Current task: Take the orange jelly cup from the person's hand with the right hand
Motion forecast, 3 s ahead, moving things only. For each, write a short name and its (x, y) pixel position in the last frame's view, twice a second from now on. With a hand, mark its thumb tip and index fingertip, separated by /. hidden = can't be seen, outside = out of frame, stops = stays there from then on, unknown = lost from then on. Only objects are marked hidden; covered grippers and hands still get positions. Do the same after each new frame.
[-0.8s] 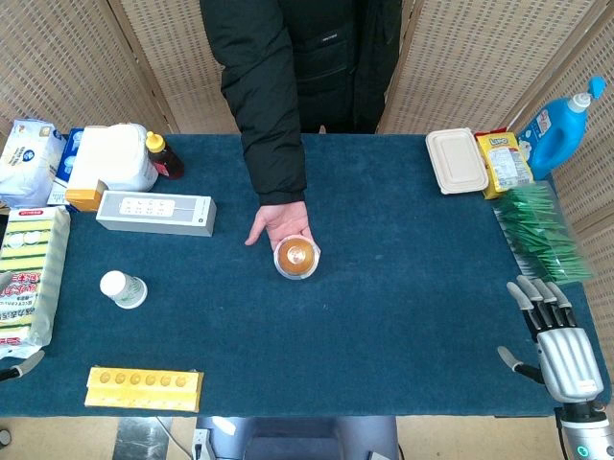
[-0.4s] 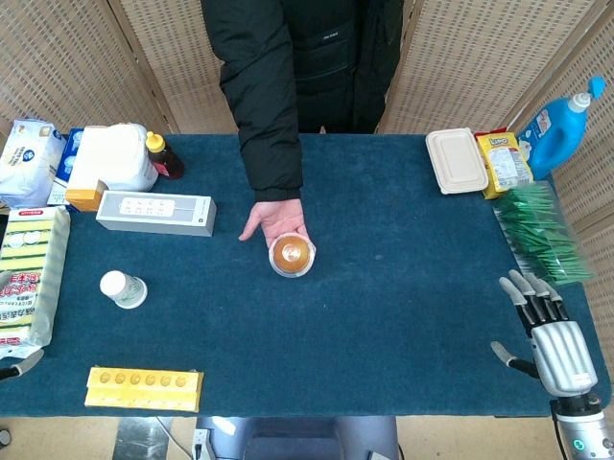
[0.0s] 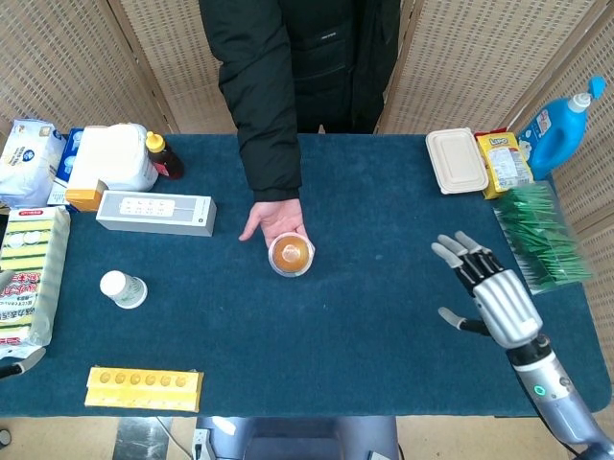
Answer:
orange jelly cup: (291, 254) (293, 253) (293, 252) (294, 250) (328, 248) (364, 259) (369, 277)
right robot hand: (440, 310)/(433, 246) (362, 295)/(338, 234) (318, 284)/(290, 230) (304, 271)/(284, 231) (334, 266)/(319, 231) (371, 277)/(356, 243) (376, 292)/(360, 262)
left robot hand: (44, 351)/(12, 272) (41, 346)/(7, 269) (37, 342)/(3, 265) (37, 340)/(2, 262) (39, 341)/(4, 263) (41, 344)/(9, 265) (43, 346)/(13, 266)
person's hand: (241, 239)/(281, 268) (241, 237)/(283, 268) (242, 236)/(284, 266) (243, 235)/(285, 265) (245, 236)/(286, 265) (241, 233)/(281, 262) (233, 228)/(273, 259)

